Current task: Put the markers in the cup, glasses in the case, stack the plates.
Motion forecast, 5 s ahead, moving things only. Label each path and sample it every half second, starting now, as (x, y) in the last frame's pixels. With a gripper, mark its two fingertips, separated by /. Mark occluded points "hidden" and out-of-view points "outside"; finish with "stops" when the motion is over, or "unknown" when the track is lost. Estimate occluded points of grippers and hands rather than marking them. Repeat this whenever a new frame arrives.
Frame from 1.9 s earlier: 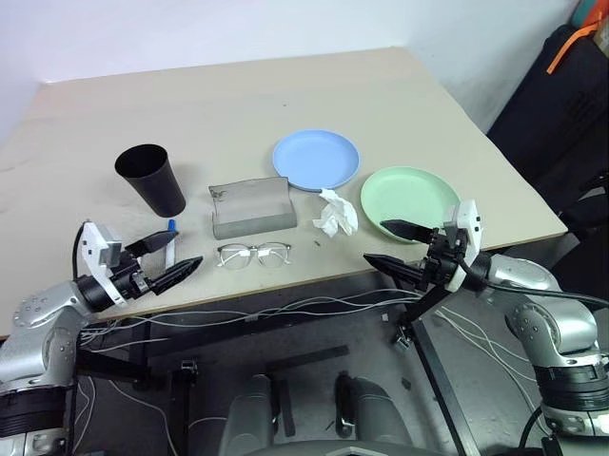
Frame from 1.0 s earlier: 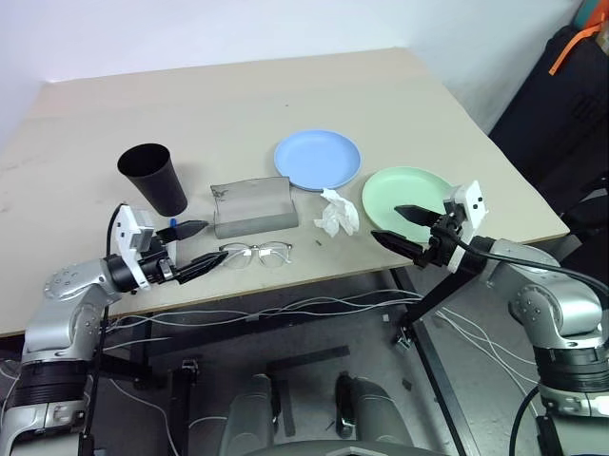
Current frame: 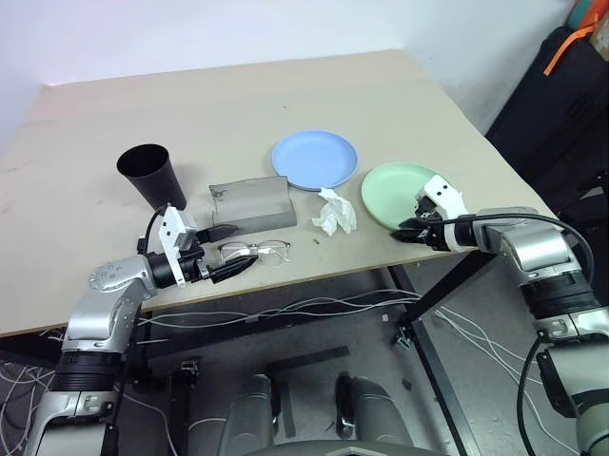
green plate: (407, 199) (408, 180) (362, 114) (317, 99) (307, 125) (303, 160) (306, 158) (307, 157) (307, 157) (309, 157) (314, 157)
left gripper: (239, 228)/(260, 256) (245, 219)/(264, 247) (249, 216)/(269, 244) (237, 221)/(260, 248) (234, 222)/(259, 249) (231, 224)/(257, 251) (225, 219)/(251, 245) (217, 213)/(243, 239) (212, 210)/(238, 236) stops
right gripper: (399, 225)/(390, 234) (399, 196)/(393, 203) (354, 137)/(346, 144) (308, 124)/(302, 130) (299, 144)/(292, 150) (291, 158)/(280, 171) (312, 139)/(292, 157) (329, 170)/(307, 188) (338, 183)/(315, 201) (343, 173)/(318, 190) (347, 172)/(322, 188)

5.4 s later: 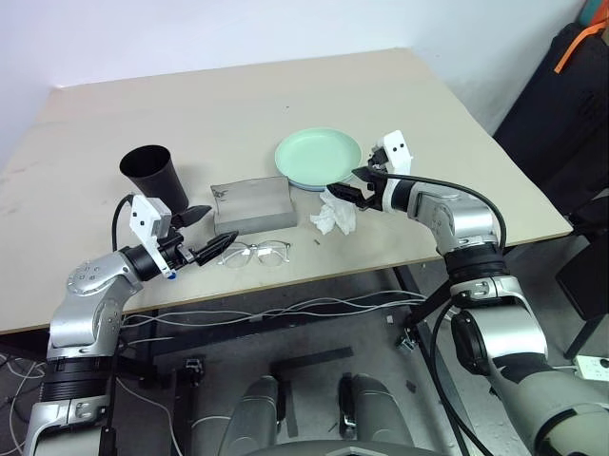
green plate: (318, 158) (334, 158) (347, 158) stops
crumpled white tissue: (334, 213) (348, 214) (358, 215) (358, 214) (360, 205) (358, 165) (349, 158) (344, 168) stops
eyeglasses: (254, 254) (266, 250) (274, 247) stops
gray glasses case: (253, 206) (267, 203) (278, 200) stops
blue-capped marker: (172, 248) (186, 240) (197, 234) stops
left gripper: (212, 207)/(239, 232) (215, 205)/(242, 230) (217, 202)/(244, 228) (218, 200)/(245, 227) (218, 202)/(245, 228) (215, 207)/(243, 230) (213, 210)/(241, 233) (212, 208)/(241, 232) (190, 211)/(220, 235) (178, 230)/(200, 260) (177, 234)/(198, 267)
right gripper: (351, 171)/(325, 186) (353, 164)/(328, 179) (360, 177)/(335, 193) (363, 197)/(339, 215) (361, 201)/(348, 212) (357, 168)/(351, 171) (347, 151)/(341, 155) (345, 138)/(322, 149) (298, 182)/(280, 201) (278, 216)/(262, 236) (273, 235)/(263, 248)

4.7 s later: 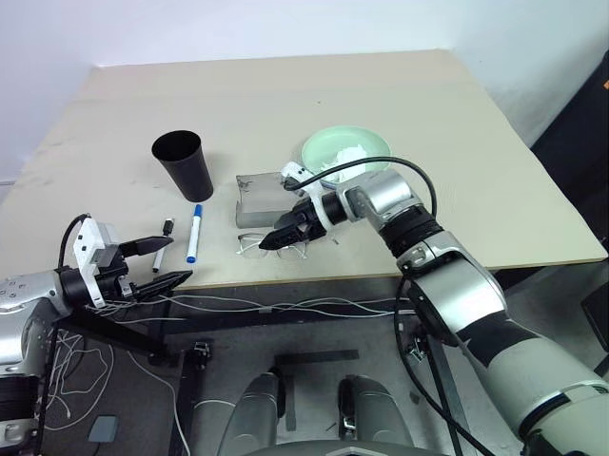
green plate: (346, 156) (345, 156) (345, 156) (345, 156) (345, 156) (339, 156) (336, 156) (334, 156) stops
crumpled white tissue: (344, 164) (344, 163) (344, 163) hidden hidden (337, 163) (335, 162) (333, 162) stops
eyeglasses: (272, 247) (272, 247) (272, 249) (269, 235) (270, 193) (269, 199) (269, 209) (269, 216) stops
gray glasses case: (276, 200) (275, 200) (275, 200) (275, 200) (275, 200) (270, 200) (268, 202) (267, 204) (263, 205) (262, 209) (263, 211)
blue-capped marker: (194, 234) (193, 234) (193, 234) (193, 234) (193, 234) (188, 236) (186, 237) stops
black-capped marker: (163, 245) (161, 245) (161, 245) (161, 245) (161, 245) (156, 248) (153, 249) stops
left gripper: (174, 239)/(193, 272) (179, 231)/(201, 264) (187, 226)/(209, 259) (188, 228)/(212, 261) (183, 234)/(208, 265) (180, 235)/(207, 265) (179, 233)/(207, 263) (178, 232)/(207, 262) (178, 230)/(207, 260) (179, 228)/(208, 258) (182, 225)/(210, 255)
right gripper: (273, 226)/(258, 246) (272, 241)/(266, 249) (270, 244)/(266, 251) (268, 228)/(264, 233) (268, 187)/(264, 193) (271, 197)/(268, 202) (271, 207)/(267, 213) (270, 214)/(267, 220) (269, 218)/(266, 224) (270, 216)/(267, 231) (276, 212)/(273, 235)

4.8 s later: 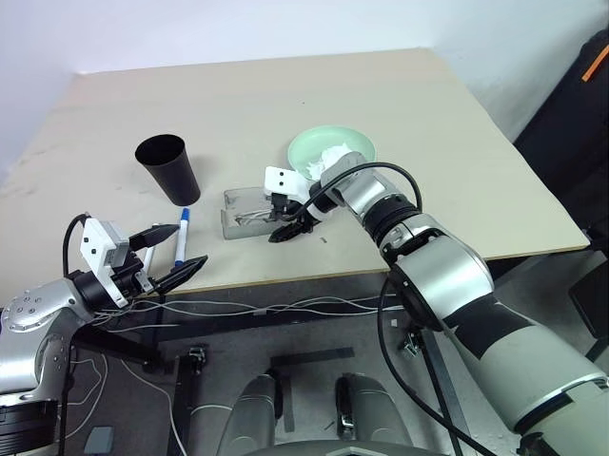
eyeglasses: (266, 217) (266, 217) (266, 217) (267, 217) (268, 218) (260, 221) (252, 224) stops
gray glasses case: (264, 211) (263, 211) (263, 210) (263, 210) (264, 209) (257, 212) (249, 215) stops
left gripper: (180, 226)/(208, 256) (185, 224)/(213, 254) (191, 221)/(218, 251) (196, 220)/(222, 250) (196, 222)/(222, 251) (194, 222)/(219, 251) (189, 219)/(214, 249) stops
right gripper: (271, 215)/(268, 240) (282, 208)/(279, 226) (294, 201)/(290, 211) (306, 197)/(302, 200) (308, 201)/(304, 205) (300, 209)/(296, 213) (293, 216)/(289, 221) (304, 197)/(300, 201) (295, 176)/(291, 180) (288, 178)/(285, 181) (286, 178)/(282, 182)

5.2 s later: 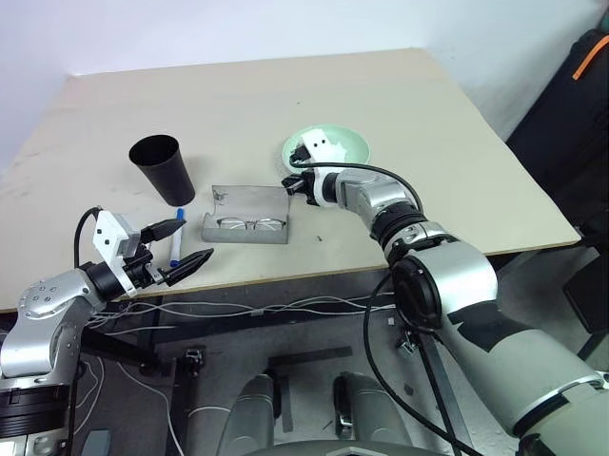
green plate: (325, 154) (325, 154) (324, 154) (324, 154) (326, 154) (327, 154) (325, 153) (328, 153) (337, 154) (346, 156) (351, 154)
crumpled white tissue: (324, 162) (324, 162) (324, 162) (324, 162) (325, 162) (326, 162) (324, 161) (327, 161) (335, 162) (344, 163) (349, 162)
gray glasses case: (247, 216) (247, 216) (245, 218) (242, 225) (243, 229) (245, 229) (243, 229) (245, 229) (252, 227) (261, 225) (265, 225)
blue-capped marker: (177, 238) (177, 238) (176, 238) (176, 238) (177, 238) (178, 237) (176, 237) (178, 237) (187, 234) (196, 230) (200, 229)
black-capped marker: hidden hidden (144, 252) (144, 252) (144, 251) (146, 251) (144, 251) (146, 250) (155, 245) (165, 241) (167, 240)
left gripper: (187, 220)/(214, 249) (187, 217)/(216, 245) (182, 218)/(211, 245) (180, 218)/(209, 244) (173, 213)/(202, 237) (164, 207)/(194, 228) (133, 222)/(171, 233) (117, 236)/(159, 245) (122, 235)/(165, 243) (132, 233)/(175, 238) (150, 231)/(193, 235)
right gripper: (285, 179)/(282, 182) (275, 189)/(271, 193) (270, 201)/(266, 205) (262, 214)/(258, 219) (258, 206)/(251, 214) (254, 181)/(245, 195) (272, 191)/(261, 211) (284, 181)/(266, 208) (289, 179)/(269, 207) (295, 181)/(273, 207) (297, 181)/(275, 207)

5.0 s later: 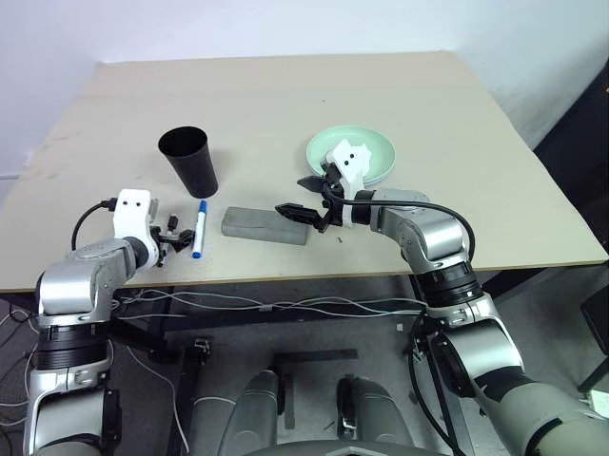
green plate: (351, 154) (344, 153) (331, 155) (330, 154) (338, 153) stops
crumpled white tissue: (349, 162) (343, 161) (329, 162) (328, 162) (336, 161) stops
gray glasses case: (265, 225) (259, 226) (248, 227) (247, 227) (254, 226) stops
blue-capped marker: (200, 229) (214, 229) (204, 232) (203, 232) (208, 230) stops
black-capped marker: (167, 240) (167, 243) (160, 249) (142, 246) (69, 95) (128, 68) (152, 100) hidden hidden hidden hidden
left gripper: (150, 231)/(193, 235) (162, 233)/(205, 236) (167, 234)/(186, 237) (134, 242)/(142, 244) (65, 78)/(73, 77) (122, 48)/(131, 48) (147, 85)/(158, 85) (133, 91)/(168, 97) (126, 94)/(175, 101) (123, 113)/(173, 123) (141, 196)/(189, 205)
right gripper: (297, 181)/(275, 207) (297, 182)/(275, 207) (300, 184)/(278, 209) (303, 186)/(280, 211) (304, 175)/(282, 203) (302, 166)/(281, 199) (311, 168)/(289, 200) stops

